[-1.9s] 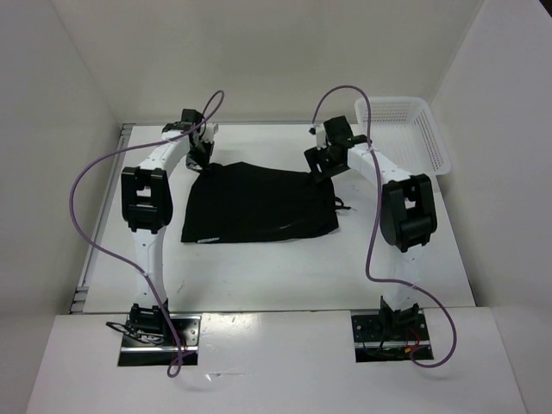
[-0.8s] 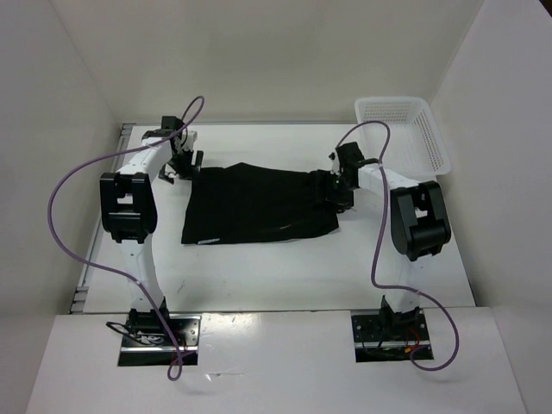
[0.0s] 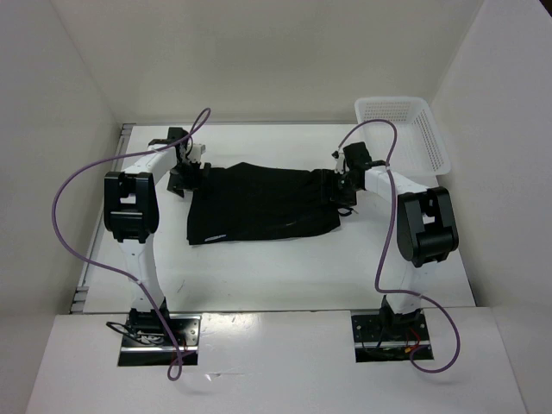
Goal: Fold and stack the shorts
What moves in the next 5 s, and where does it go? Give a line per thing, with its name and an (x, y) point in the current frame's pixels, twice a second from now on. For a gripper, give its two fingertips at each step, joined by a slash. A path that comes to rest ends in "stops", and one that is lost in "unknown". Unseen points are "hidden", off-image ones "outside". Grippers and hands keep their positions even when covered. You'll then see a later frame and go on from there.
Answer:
black shorts: (260, 203) (266, 202) (272, 201) (273, 201) (271, 200) (283, 199) (284, 193) (274, 194) (258, 193) (249, 195) (249, 196)
robot's left gripper: (185, 196)/(206, 198) (185, 198)/(206, 199) (185, 198)/(206, 199) (188, 197)/(209, 199) (187, 198)/(209, 200) (197, 194)/(216, 196) (232, 193)/(235, 194) (247, 188)/(247, 188) (245, 184)/(245, 184) (237, 177)/(238, 177) (185, 143)/(206, 145)
robot's right gripper: (316, 205)/(334, 207) (322, 201)/(341, 203) (333, 188)/(354, 189) (330, 195)/(351, 194) (330, 193)/(330, 193) (343, 182)/(343, 182) (331, 161)/(331, 161) (288, 173)/(288, 173) (256, 176)/(256, 176) (224, 176)/(235, 175) (225, 178)/(241, 174)

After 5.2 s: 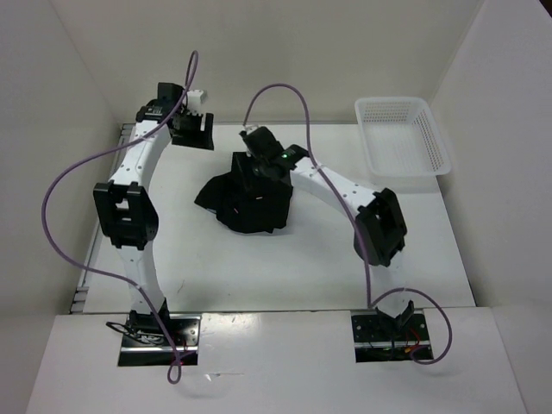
robot's left gripper: (195, 145)/(214, 148) (218, 201)/(239, 204) (234, 209)/(251, 214) (243, 232)/(257, 236) (241, 225)/(259, 230) (255, 220)/(256, 220) (254, 203)/(254, 203) (226, 195)/(226, 195) (211, 225)/(222, 224) (200, 218)/(221, 215) (205, 217)/(225, 217)
robot's right gripper: (245, 185)/(258, 181) (284, 209)/(298, 203) (287, 211)/(302, 205) stops

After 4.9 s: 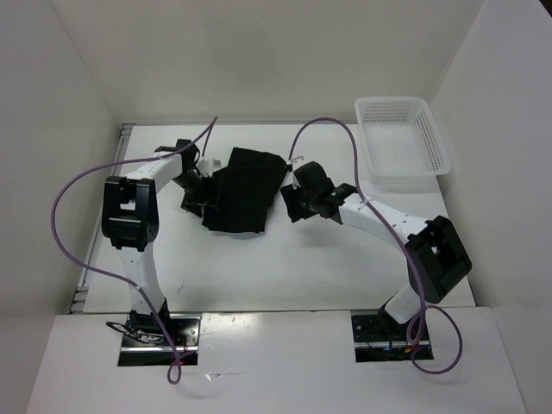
black shorts: (244, 192) (246, 191) (243, 182) (238, 167) (229, 170) (229, 173) (229, 173) (229, 173) (229, 173) (230, 175) (238, 187)
robot's left gripper: (203, 216)/(225, 215) (219, 217)/(219, 217) (228, 184)/(228, 184) (223, 157)/(223, 157) (199, 179)/(200, 179) (189, 187)/(204, 187) (188, 184)/(205, 181) (194, 196)/(209, 193) (199, 200)/(205, 199) (199, 202)/(203, 201) (206, 214)/(206, 214)
robot's right gripper: (289, 214)/(304, 207) (289, 214)/(305, 207) (289, 213)/(304, 206) (290, 211)/(305, 204) (290, 211)/(305, 204) (289, 210)/(305, 202) (257, 193)/(276, 188) (253, 179)/(271, 180) (256, 179)/(273, 181) (260, 189)/(261, 190) (274, 208)/(274, 208)

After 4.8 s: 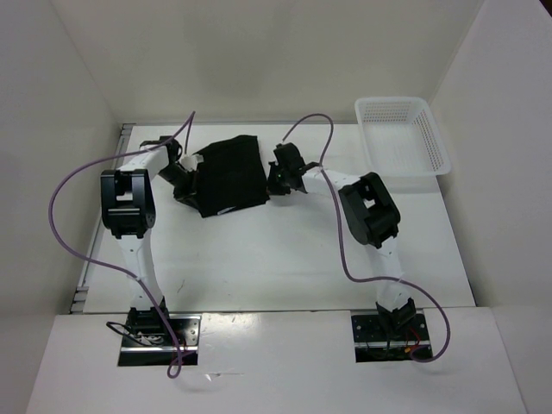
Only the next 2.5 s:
black shorts: (230, 176) (250, 202) (259, 214) stops
robot's left gripper: (202, 210)/(203, 209) (215, 232)/(215, 232) (211, 237)/(228, 235) (159, 209)/(185, 207) (119, 210)/(147, 202) (119, 211)/(147, 204)
robot's right gripper: (265, 193)/(265, 193) (285, 220)/(285, 220) (285, 241)/(305, 237) (305, 175)/(330, 160) (411, 168)/(451, 165) (429, 192)/(473, 197)

